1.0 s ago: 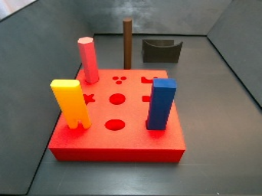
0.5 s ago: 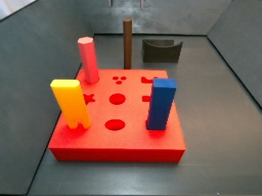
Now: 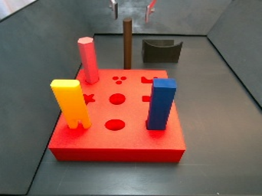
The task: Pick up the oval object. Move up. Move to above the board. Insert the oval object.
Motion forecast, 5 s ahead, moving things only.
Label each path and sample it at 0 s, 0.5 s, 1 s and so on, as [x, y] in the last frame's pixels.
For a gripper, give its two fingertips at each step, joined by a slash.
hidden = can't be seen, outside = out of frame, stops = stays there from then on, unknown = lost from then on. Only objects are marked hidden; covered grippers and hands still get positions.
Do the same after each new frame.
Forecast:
brown oval peg: [127, 45] [127, 45] [123, 45] [122, 45] [121, 46] [121, 33] [124, 17] [127, 0] [126, 0] [121, 0] [119, 1]
gripper: [146, 22]/[119, 19] [138, 33]/[111, 29] [139, 37]/[111, 33] [130, 36]/[117, 34] [129, 37]/[117, 35] [130, 24]/[116, 23] [133, 3]/[119, 2] outside outside outside outside

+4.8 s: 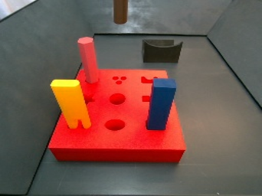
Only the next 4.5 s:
brown oval peg: [120, 0] [117, 1] [116, 21] [108, 31] [110, 43] [114, 56] [119, 69] [117, 81] [113, 91] [112, 103]
gripper: outside outside outside [118, 12]/[102, 6] [108, 28]/[99, 20] [111, 39]/[105, 28] [123, 60]/[120, 46] [116, 73]/[116, 58] [115, 83]/[116, 68] [113, 96]/[114, 81]

